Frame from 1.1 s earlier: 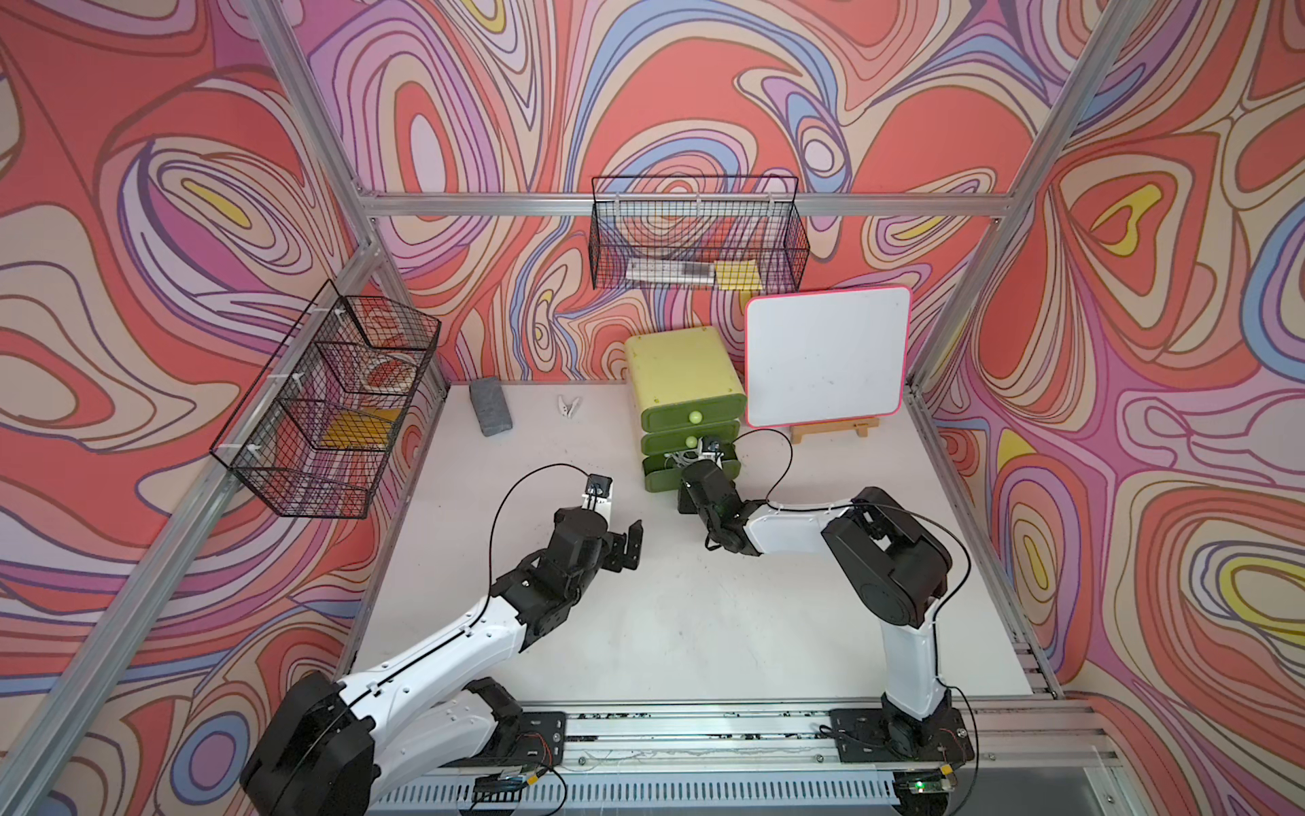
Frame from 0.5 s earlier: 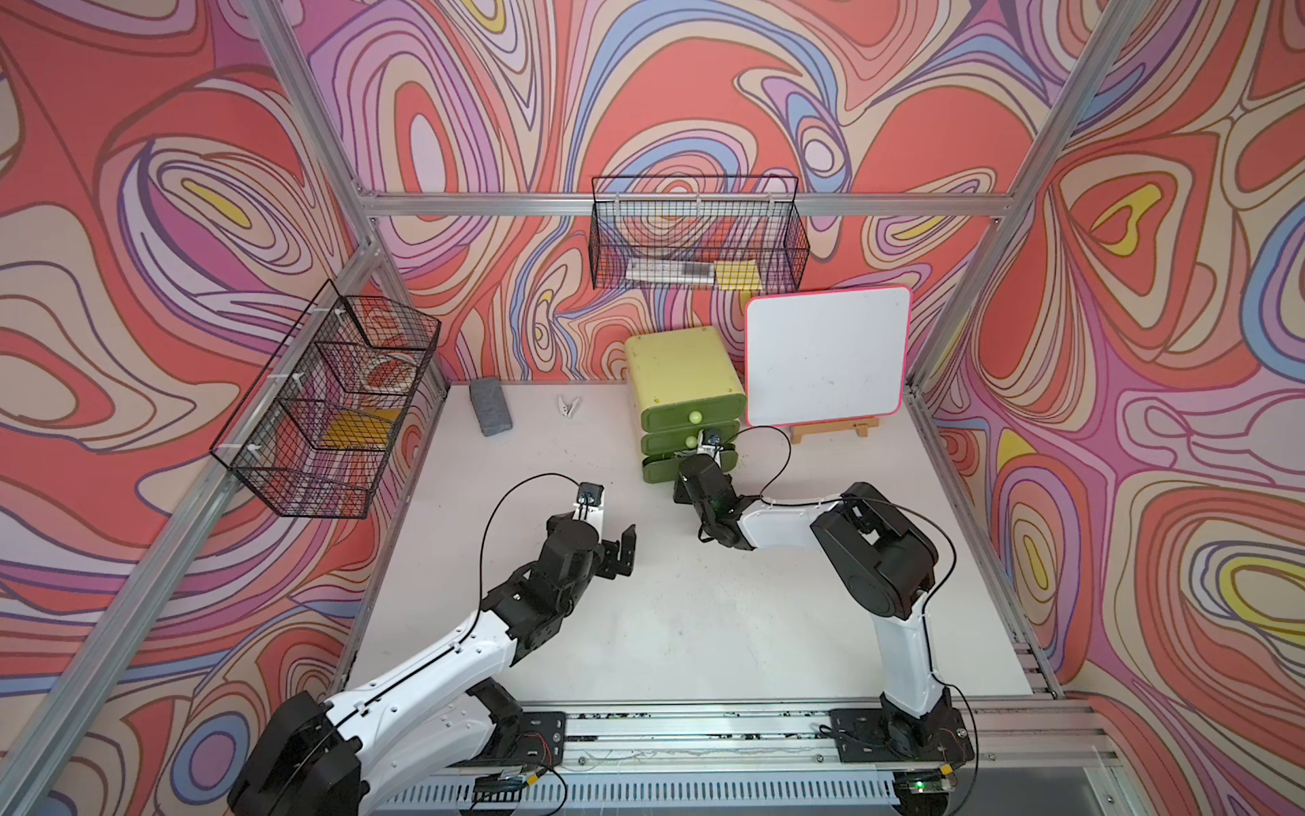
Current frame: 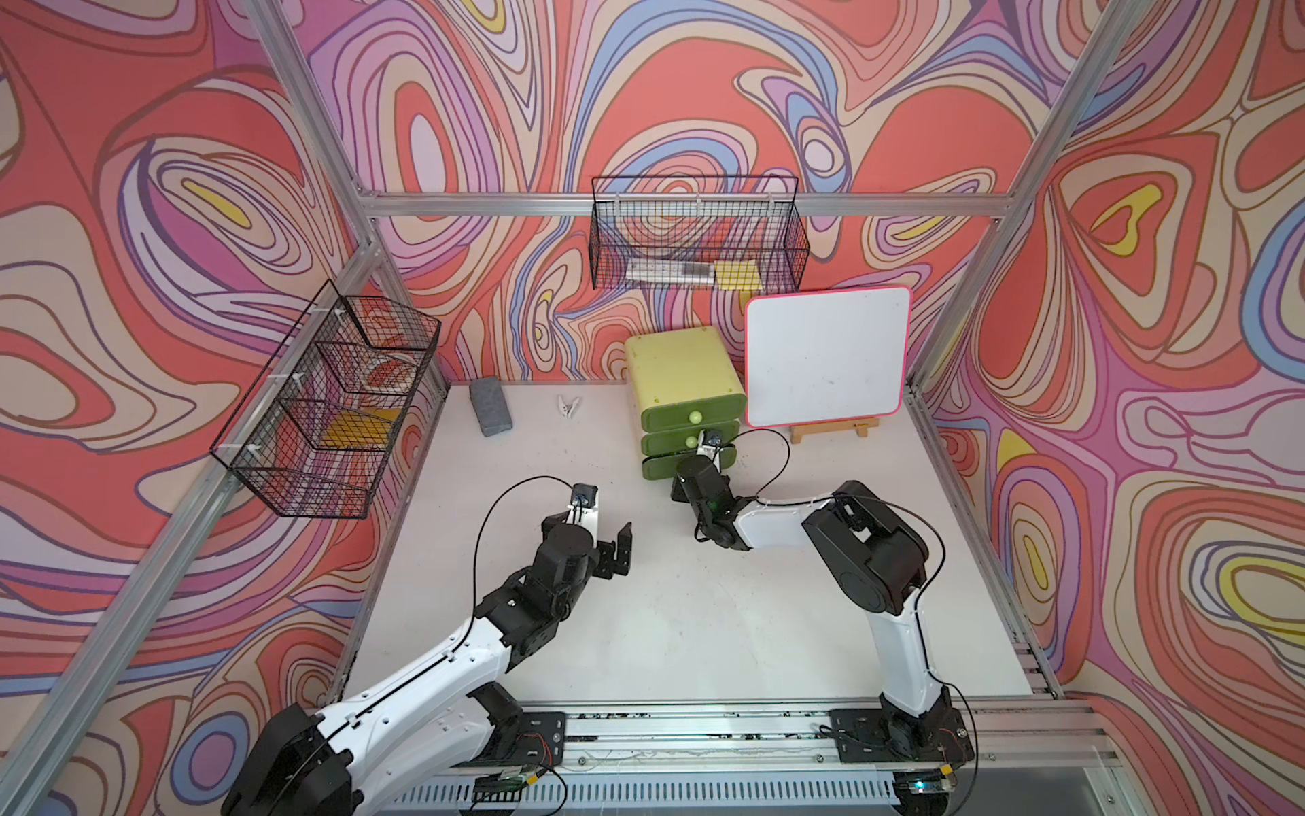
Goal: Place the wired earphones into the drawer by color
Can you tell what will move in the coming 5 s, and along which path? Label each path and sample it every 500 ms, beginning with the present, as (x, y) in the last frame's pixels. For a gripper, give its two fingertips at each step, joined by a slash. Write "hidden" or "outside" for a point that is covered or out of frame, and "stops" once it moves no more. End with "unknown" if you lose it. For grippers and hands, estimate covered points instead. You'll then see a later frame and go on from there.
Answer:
robot's left gripper: (578, 514)/(629, 525) (576, 513)/(628, 524) (576, 514)/(628, 524) (574, 513)/(626, 523) (571, 514)/(624, 524) (570, 513)/(623, 526) (565, 514)/(618, 529) (525, 479)/(580, 481) (524, 481)/(576, 487) (507, 497)/(556, 500) (511, 493)/(558, 495)
robot's right gripper: (681, 465)/(698, 468) (679, 460)/(696, 463) (678, 458)/(697, 462) (679, 459)/(700, 463) (702, 463)/(728, 469) (733, 463)/(769, 465) (755, 475)/(811, 473) (793, 460)/(851, 464) (804, 474)/(860, 477) (846, 459)/(895, 475) (836, 466)/(883, 477)

